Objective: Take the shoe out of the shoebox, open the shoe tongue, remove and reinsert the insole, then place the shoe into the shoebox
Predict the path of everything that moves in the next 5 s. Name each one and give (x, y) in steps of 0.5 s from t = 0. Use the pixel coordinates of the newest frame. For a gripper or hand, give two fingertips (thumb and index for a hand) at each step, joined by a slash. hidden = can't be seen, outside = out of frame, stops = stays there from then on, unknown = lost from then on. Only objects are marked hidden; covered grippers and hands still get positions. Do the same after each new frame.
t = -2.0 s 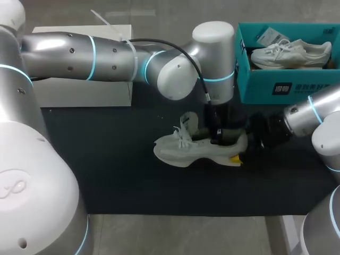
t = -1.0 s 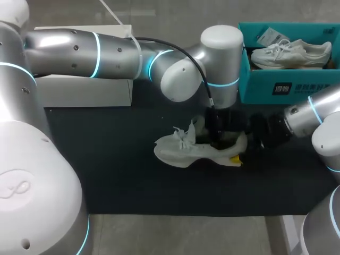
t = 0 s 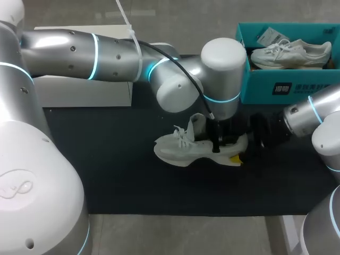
blue insole: hidden hidden hidden (202, 143) (206, 135) (220, 121) (233, 98) (234, 92) (234, 86) (235, 83) (231, 78)
robot's left gripper: (215, 148)/(215, 152) (213, 149)/(213, 150) (213, 144)/(213, 144) (210, 138)/(210, 138) (213, 129)/(213, 129) (230, 113)/(230, 113) (238, 84)/(238, 84) (237, 73)/(237, 73) (237, 73)/(237, 73) (238, 72)/(238, 72) (230, 62)/(230, 62)

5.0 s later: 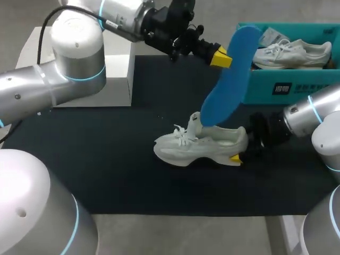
blue insole: (231, 78) (226, 78) (220, 86) (212, 88) stops
robot's left gripper: (230, 62)/(230, 62) (221, 57)/(221, 57) (214, 63)/(214, 63) (204, 67)/(203, 67) stops
robot's right gripper: (232, 161)/(230, 143) (232, 161)/(230, 143) (232, 161)/(230, 143) (232, 161)/(230, 143) (232, 161)/(230, 143) (232, 162)/(230, 143) (235, 160)/(234, 140) (238, 151)/(241, 132) (240, 148)/(243, 128) (240, 144)/(243, 123) (239, 143)/(241, 122)

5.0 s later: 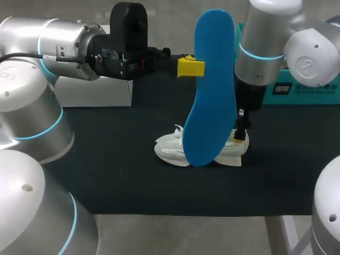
white handheld controller: hidden hidden hidden hidden hidden (95, 25) (96, 30) (95, 33) (94, 32) (94, 30) (94, 27)
human hand on the left: outside outside outside outside outside (104, 22)/(110, 16) (107, 28)/(114, 24) (107, 32)/(115, 28) (107, 33)/(114, 28) (108, 31)/(115, 27) (109, 29)/(116, 25)

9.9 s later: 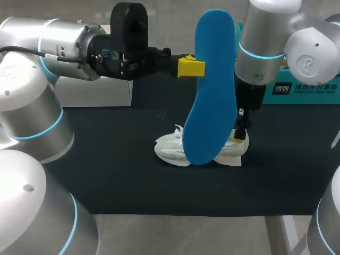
white sneaker: (201, 146) (201, 146) (201, 146) (201, 146) (201, 146) (201, 146) (201, 146) (202, 146) (199, 140) (197, 133) (197, 120)
robot's right gripper: (239, 142)/(240, 121) (234, 132)/(234, 112) (224, 130)/(223, 111) (219, 136)/(221, 116) (216, 140)/(218, 120) (213, 137)/(214, 128) (210, 137)/(210, 136) (211, 137)/(211, 136) (209, 136)/(209, 135) (206, 126)/(207, 125) (204, 113)/(205, 113)

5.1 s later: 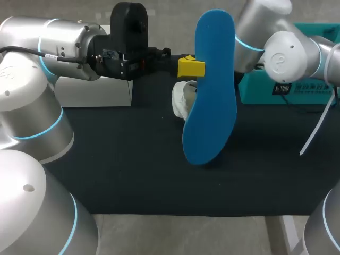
white sneaker: (198, 117) (203, 121) (204, 120) (202, 125) stops
robot's right gripper: (203, 114)/(204, 114) (208, 119)/(209, 119) (209, 118)/(210, 119) (207, 125)/(208, 125) (199, 120)/(211, 123) (197, 109)/(218, 115) (198, 109)/(219, 115) (198, 109)/(219, 115) (201, 96)/(218, 105) (223, 83)/(237, 97) (225, 83)/(239, 96)

